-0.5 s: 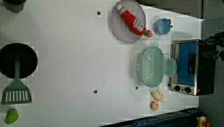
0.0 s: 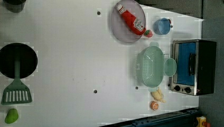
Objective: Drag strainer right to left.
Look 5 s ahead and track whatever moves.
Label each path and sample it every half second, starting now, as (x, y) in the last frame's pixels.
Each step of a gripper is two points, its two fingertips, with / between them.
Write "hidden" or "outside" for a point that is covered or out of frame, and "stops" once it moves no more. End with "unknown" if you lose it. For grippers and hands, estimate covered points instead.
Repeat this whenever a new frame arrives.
green plastic strainer: (151, 67) (151, 67) (151, 67) (151, 67) (150, 67) (148, 67) (141, 67) (131, 68) (120, 71) (114, 68) (106, 67)
black robot gripper: outside outside (161, 66)/(167, 81) (156, 65)/(160, 80) (148, 64)/(150, 78) (140, 63)/(141, 78) (132, 64)/(132, 79) (121, 64)/(121, 79) (107, 65)/(108, 80) (102, 62)/(103, 79) (93, 61)/(93, 79)

